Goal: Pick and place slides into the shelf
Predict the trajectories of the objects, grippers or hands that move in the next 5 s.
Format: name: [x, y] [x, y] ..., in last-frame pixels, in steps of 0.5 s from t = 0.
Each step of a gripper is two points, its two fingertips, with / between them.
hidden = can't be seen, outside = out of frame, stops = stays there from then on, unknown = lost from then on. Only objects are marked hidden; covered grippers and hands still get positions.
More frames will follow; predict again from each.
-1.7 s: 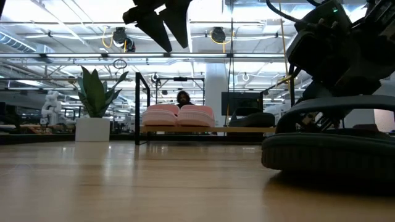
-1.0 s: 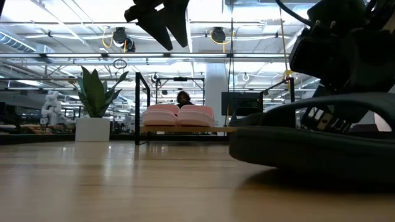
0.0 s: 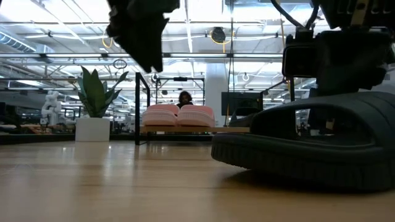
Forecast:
black slide sandal: [322, 143] [322, 143] [322, 143] [322, 142] [322, 139] [322, 137] [321, 139] [320, 142] [317, 145] [312, 147] [307, 150]
robot's left gripper: [151, 70]/[161, 69] [135, 81]/[144, 82] [135, 81]/[144, 82] [135, 80]/[144, 82] [135, 80]/[144, 82] [135, 80]/[143, 82] [132, 78]/[140, 79] [133, 78]/[141, 79] stops
robot's right gripper: [323, 91]/[319, 116] [310, 102]/[309, 124] [315, 115]/[315, 135] [323, 106]/[322, 129] [330, 111]/[328, 134] [335, 111]/[335, 142] [345, 103]/[345, 138] [323, 86]/[325, 123] [318, 71]/[320, 111] [308, 89]/[311, 131] [305, 86]/[307, 117]

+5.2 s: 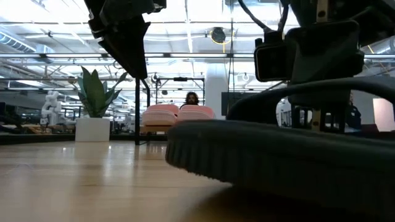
black slide sandal: [305, 151] [296, 153] [287, 155] [278, 157] [278, 157] [278, 157] [261, 152] [241, 146] [228, 142] stops
robot's right gripper: [301, 82]/[301, 97] [312, 69]/[312, 107] [356, 40]/[357, 100] outside/[363, 27] outside/[354, 45] [314, 29]/[325, 76] [312, 70]/[326, 113] [275, 30]/[291, 90] [268, 34]/[287, 91] [253, 26]/[274, 83] [229, 7]/[258, 83]

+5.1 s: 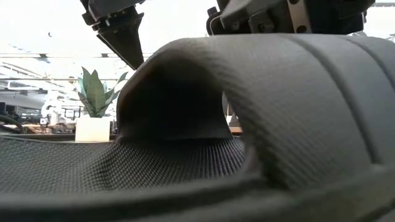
black slide sandal: [230, 142] [250, 137] [246, 107] [204, 37] [204, 68] [212, 80] [220, 93] [224, 101] [224, 103] stops
robot's left gripper: [136, 69]/[142, 71] [130, 70]/[134, 74] [88, 59]/[92, 68] [73, 57]/[77, 60] [77, 53]/[79, 54] [77, 52]/[80, 54] [79, 54]/[84, 56] [80, 55]/[85, 57] [81, 55]/[86, 56] stops
robot's right gripper: [233, 15]/[256, 79] [270, 101]/[271, 102] [228, 53]/[228, 53] [198, 12]/[198, 12] [201, 47]/[201, 47] [213, 65]/[213, 65] [218, 76]/[218, 76] [222, 82]/[222, 82] [220, 81]/[220, 81] [221, 86]/[221, 86] [221, 85]/[221, 85]

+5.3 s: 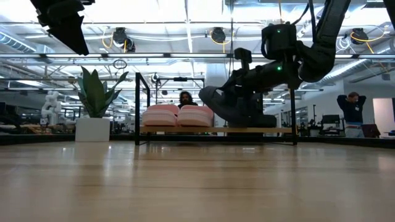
black slide sandal: [227, 105] [230, 105] [233, 105] [234, 105] [234, 105] [234, 107] [234, 109] [235, 112] [238, 113] [245, 113] [251, 113]
black slide sandal: [254, 118] [257, 118] [260, 118] [262, 118] [263, 118] [264, 118] [264, 118] [264, 119] [266, 119] [273, 119] [280, 118]
pink slide sandal: [160, 115] [161, 115] [161, 115] [161, 115] [161, 115] [161, 115] [161, 115] [161, 115] [164, 116] [169, 116] [173, 116]
pink slide sandal: [196, 116] [197, 116] [199, 116] [199, 116] [199, 116] [199, 116] [199, 116] [200, 116] [202, 116] [206, 117] [210, 117]
wooden shelf with black frame: [216, 120] [216, 120] [216, 120] [216, 120] [216, 120] [216, 120] [216, 120] [216, 120] [218, 120] [223, 120] [228, 120]
robot's right gripper: [224, 89]/[224, 89] [226, 89]/[226, 89] [229, 88]/[229, 88] [231, 87]/[231, 87] [227, 87]/[227, 87] [227, 88]/[227, 88] [229, 95]/[229, 95] [234, 101]/[234, 101] [236, 103]/[236, 103] [243, 100]/[243, 100] [242, 97]/[242, 97]

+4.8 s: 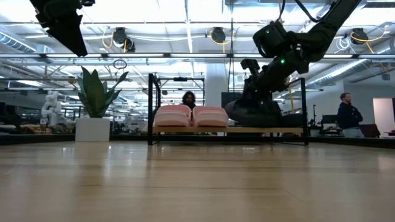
black slide sandal: [251, 113] [251, 114] [243, 115] [242, 115] [239, 114] stops
black slide sandal: [280, 118] [280, 118] [272, 118] stops
pink slide sandal: [173, 116] [173, 116] [165, 117] [164, 117] [162, 117] [160, 116] [158, 116] stops
pink slide sandal: [210, 117] [210, 117] [199, 117] [199, 117] [197, 117] [195, 116] stops
wooden shelf with black frame: [228, 120] [228, 120] [218, 121] [218, 121] [217, 121] [215, 121] stops
robot's right gripper: [244, 100]/[244, 100] [241, 103]/[241, 103] [233, 108]/[233, 108] [233, 102]/[233, 103] [233, 102]/[233, 102] [231, 101]/[231, 101] [231, 106]/[231, 106] [230, 104]/[230, 104] [232, 101]/[232, 101] [231, 100]/[232, 100] [230, 97]/[232, 102]

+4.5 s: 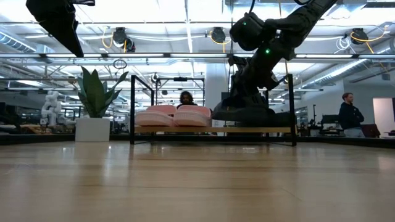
black slide sandal: [239, 110] [237, 112] [236, 113] [234, 115] [233, 115] stops
robot's left gripper: [82, 57]/[81, 57] [81, 58]/[79, 58] [80, 59]/[78, 57] [79, 59]/[77, 58] [79, 59]/[77, 58] [78, 59]/[76, 58] [74, 60]/[72, 60] [79, 58]/[78, 59] [94, 59]/[101, 56] [94, 62]/[103, 60] [94, 63]/[104, 61]
robot's right gripper: [231, 100]/[232, 100] [230, 97]/[232, 102] [226, 93]/[228, 100] [226, 101]/[228, 107] [225, 97]/[226, 103] [216, 94]/[217, 100] [211, 32]/[214, 40] [228, 36]/[232, 38] [252, 57]/[252, 56] [258, 93]/[257, 91] [259, 95]/[256, 92]

